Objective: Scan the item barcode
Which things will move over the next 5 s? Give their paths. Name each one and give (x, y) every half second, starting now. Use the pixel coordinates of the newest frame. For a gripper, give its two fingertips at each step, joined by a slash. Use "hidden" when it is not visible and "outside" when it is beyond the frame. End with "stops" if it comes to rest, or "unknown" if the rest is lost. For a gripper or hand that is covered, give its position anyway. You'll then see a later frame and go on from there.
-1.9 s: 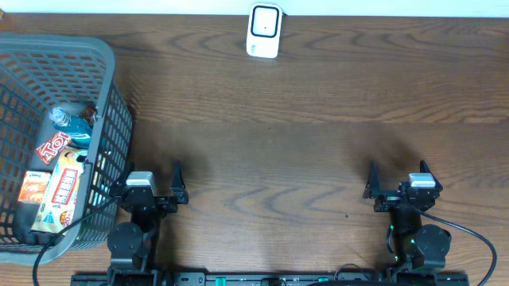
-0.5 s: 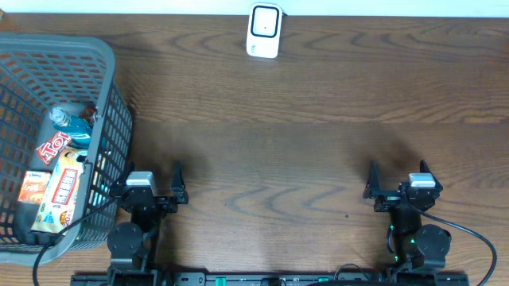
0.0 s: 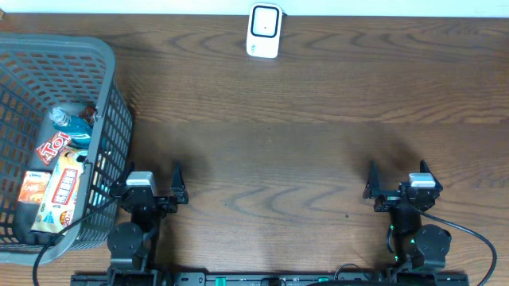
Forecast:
robot's left gripper: (141, 155)/(185, 158) (141, 155)/(185, 158) (141, 155)/(185, 158) (141, 155)/(185, 158) (141, 155)/(185, 158) (141, 155)/(185, 158) (144, 154)/(188, 158) (162, 148)/(202, 162) (139, 106)/(190, 115) (105, 92)/(156, 79) (17, 106)/(46, 64)

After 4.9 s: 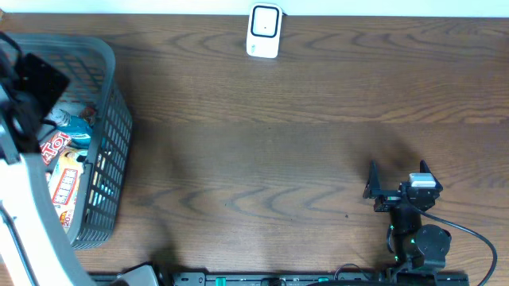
blue mouthwash bottle: (74, 128) (74, 128) (74, 128) (76, 127) (40, 102) (126, 111) (212, 119) (263, 126) (261, 130) stops
robot's left gripper: (18, 100)/(51, 58) (42, 117)/(67, 80) (70, 129)/(90, 95) (78, 116)/(84, 107) (26, 95)/(31, 80) (155, 73)/(167, 65) (270, 102)/(282, 107) (270, 107)/(280, 115) (268, 113)/(282, 124) (261, 102)/(290, 126) (101, 30)/(167, 22)

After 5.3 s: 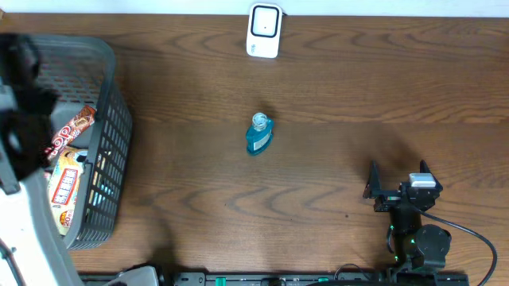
large yellow printed bag: (64, 191) (64, 191) (64, 191) (64, 191) (82, 161) (112, 109) (182, 96) (313, 139) (301, 147) (297, 151) (297, 153)
robot's left gripper: outside/(21, 88) (48, 192)/(26, 151) (84, 189)/(61, 157) (84, 178)/(81, 173) (34, 131)/(33, 129) (24, 85)/(24, 82) (235, 80)/(237, 80) (329, 131)/(331, 133) (306, 131)/(335, 152) (323, 106)/(325, 107) (317, 137)/(319, 138)

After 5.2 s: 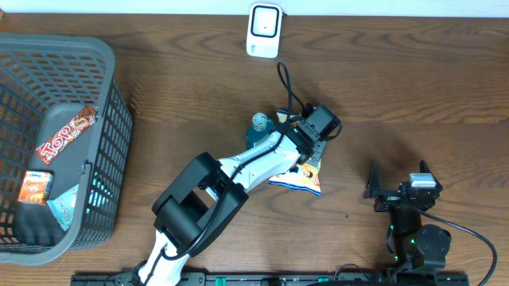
light teal wipes packet: (74, 203) (74, 203) hidden (74, 203) (74, 203) hidden hidden hidden hidden hidden (209, 140)
robot's left gripper: (320, 141)/(321, 142) (317, 107)/(352, 125) (105, 61)/(166, 41) (16, 185)/(14, 131) (68, 199)/(58, 160) (85, 201)/(77, 166) (93, 205)/(84, 172) (89, 192)/(88, 183) (42, 120)/(42, 108) (128, 97)/(134, 90) (228, 136)/(238, 134)

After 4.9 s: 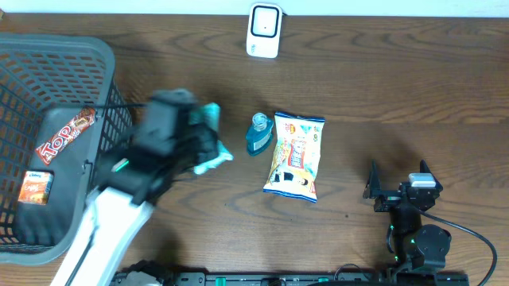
light teal wipes packet: (208, 138) (217, 149) (226, 160) (230, 164) stops
robot's left gripper: (219, 130)/(229, 127) (237, 142)/(245, 137) (231, 149)/(246, 141) (206, 123)/(244, 107) (23, 119)/(52, 71) (7, 186)/(16, 141) (22, 191)/(36, 154) (34, 195)/(47, 159) (41, 189)/(48, 170) (23, 170)/(28, 152) (88, 111)/(99, 102)

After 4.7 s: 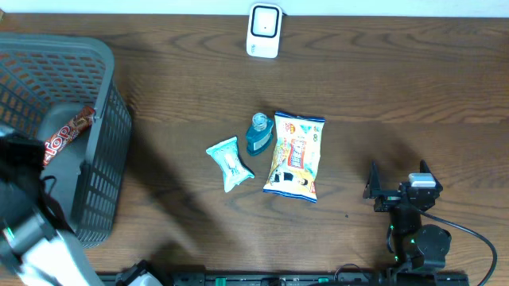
small orange tissue pack: hidden hidden (327, 124) (333, 131) (355, 140) stops
robot's left gripper: (16, 136)/(21, 118) (159, 104)/(172, 100) (313, 113)/(328, 115) (340, 134)/(359, 136) (327, 133)/(360, 135) (326, 132)/(361, 135) (295, 84)/(341, 92) (94, 60)/(136, 31) (28, 145)/(46, 100) (67, 151)/(80, 116) (65, 142)/(70, 106)

